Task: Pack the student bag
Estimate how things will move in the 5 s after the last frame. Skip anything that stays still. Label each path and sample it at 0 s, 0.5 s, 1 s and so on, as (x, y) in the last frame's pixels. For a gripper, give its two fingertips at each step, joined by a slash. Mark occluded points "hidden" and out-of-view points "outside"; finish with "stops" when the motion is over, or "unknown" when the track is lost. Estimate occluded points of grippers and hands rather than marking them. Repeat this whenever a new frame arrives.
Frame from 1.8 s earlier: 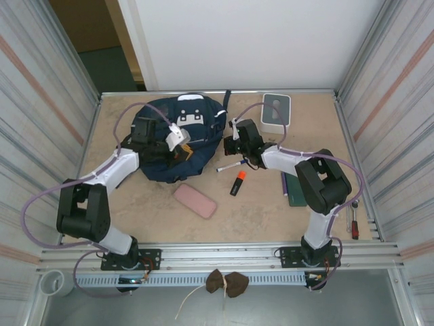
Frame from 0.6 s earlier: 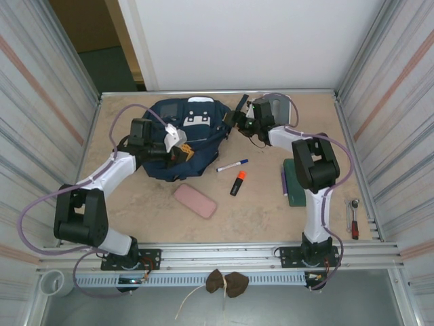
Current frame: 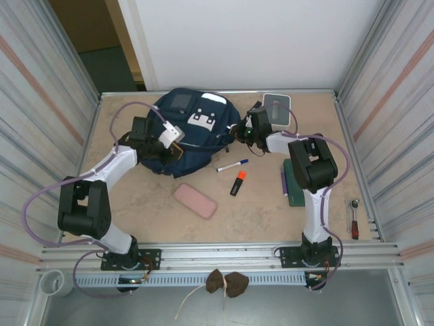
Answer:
navy blue backpack: (189, 132) (185, 126) (184, 124) (185, 123) (185, 123) (185, 123) (185, 123) (184, 125) stops
left gripper: (182, 152)/(178, 159) (168, 139)/(167, 149) (210, 143)/(206, 152) (218, 144)/(214, 154) (219, 147)/(214, 156) (217, 149)/(211, 157) (214, 150)/(208, 159) (209, 148)/(205, 156) (203, 144)/(201, 152) (200, 143)/(198, 151) (199, 143)/(197, 151)
right gripper: (231, 128)/(229, 134) (214, 139)/(213, 147) (223, 128)/(222, 137) (227, 130)/(227, 138) (228, 132)/(227, 139) (227, 132)/(227, 139) (227, 132)/(227, 140) (227, 133)/(226, 140) (227, 133)/(226, 141) (227, 133)/(226, 141) (220, 131)/(219, 140)

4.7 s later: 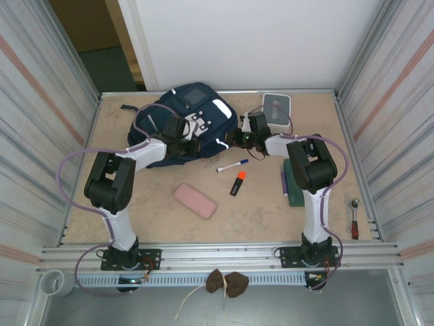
left gripper: (200, 143)/(198, 151) (198, 143)/(197, 151) (197, 145)/(195, 152) (189, 149)/(188, 156) (190, 147)/(189, 154) (187, 146)/(185, 155) (184, 146)/(181, 155) (181, 147)/(178, 155) (186, 142)/(185, 150) (197, 142)/(195, 149) (196, 145)/(195, 153)
right gripper: (227, 133)/(226, 141) (214, 130)/(213, 139) (207, 128)/(207, 136) (215, 126)/(213, 134) (214, 125)/(212, 134) (212, 125)/(211, 133) (211, 124)/(210, 132) (212, 121)/(211, 128) (213, 111)/(211, 119) (213, 124)/(212, 133) (210, 123)/(209, 131)

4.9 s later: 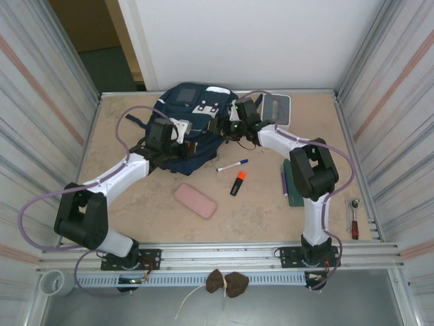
white marker with blue cap: (232, 165) (232, 165) (232, 165) (235, 167) (238, 169) stops
left gripper: (197, 145)/(195, 152) (194, 148)/(193, 156) (182, 153)/(180, 160) (185, 153)/(183, 160) (187, 153)/(186, 160) (182, 155)/(181, 162) (187, 150)/(186, 157) (200, 147)/(199, 154) (202, 149)/(201, 157) stops
right gripper: (210, 122)/(208, 130) (214, 126)/(212, 134) (220, 122)/(219, 129) (221, 125)/(219, 133) (221, 129)/(219, 136) (222, 128)/(220, 135) (219, 115)/(217, 123) (215, 117)/(213, 125) (213, 126)/(211, 134) (212, 132)/(210, 140) (212, 132)/(209, 140)

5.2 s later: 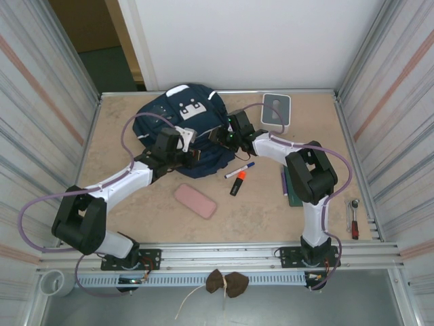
dark green notebook: (296, 182) (296, 182) (296, 182) (296, 182) (296, 182) (296, 182) (300, 183) (304, 184) (306, 185) (304, 183) (285, 155)
left gripper: (200, 152)/(199, 160) (178, 156)/(178, 163) (158, 145)/(161, 152) (174, 142)/(175, 149) (191, 139)/(189, 145) (203, 135)/(199, 142) (200, 133)/(197, 140) (196, 130)/(194, 137) (193, 128)/(191, 135) (193, 128)/(191, 135) (188, 124)/(187, 132)
right gripper: (212, 132)/(209, 139) (222, 124)/(219, 131) (220, 123)/(216, 130) (219, 119)/(215, 127) (218, 116)/(214, 124) (222, 117)/(221, 125) (248, 137)/(255, 146) (274, 158)/(290, 167) (295, 175)/(317, 183) (294, 175)/(315, 183) (275, 147)/(274, 155)

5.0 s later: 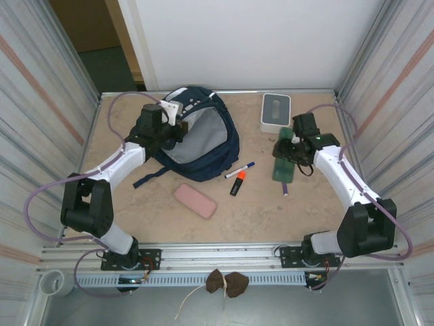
dark green notebook: (285, 155) (231, 140) (205, 135) (197, 136) (189, 137) stops
pink pencil case: (195, 201) (195, 201) (195, 201) (195, 201) (195, 201) (195, 201) (197, 196) (203, 172) (209, 148) (211, 129) (207, 130)
right gripper: (275, 147)/(274, 155) (225, 129)/(223, 138) (202, 123)/(200, 132) (198, 125)/(196, 134) (194, 126)/(192, 135) (190, 172)/(194, 182) (188, 204)/(197, 213) (194, 176)/(199, 185) (201, 149)/(202, 157) (204, 126)/(203, 135) (203, 126)/(202, 135)

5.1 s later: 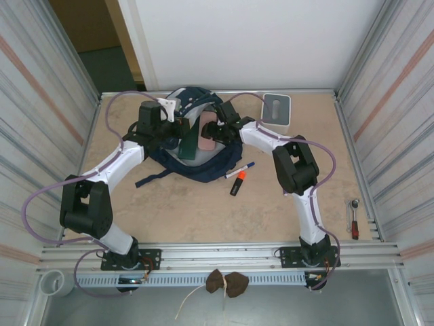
navy blue backpack: (193, 136) (194, 137) (190, 138) (175, 136) (181, 134) (187, 131) (193, 129) (197, 127) stops
dark green notebook: (191, 138) (187, 138) (184, 139) (173, 142) hidden hidden hidden hidden hidden hidden hidden
pink pencil case: (207, 131) (205, 131) (201, 132) (190, 130) hidden hidden hidden hidden hidden hidden hidden
left gripper: (189, 121)/(189, 128) (189, 122)/(189, 130) (187, 126)/(187, 133) (180, 132)/(179, 139) (177, 136)/(175, 143) (173, 140)/(171, 147) (173, 149)/(170, 155) (178, 162)/(173, 167) (180, 156)/(175, 162) (182, 152)/(176, 158) (182, 152)/(176, 158)
right gripper: (203, 127)/(202, 136) (205, 128)/(204, 137) (222, 133)/(221, 142) (213, 130)/(212, 138) (216, 135)/(215, 143) (219, 139)/(218, 147) (227, 136)/(226, 144) (234, 128)/(234, 137) (215, 145)/(217, 153) (199, 157)/(203, 167) (195, 156)/(201, 165)

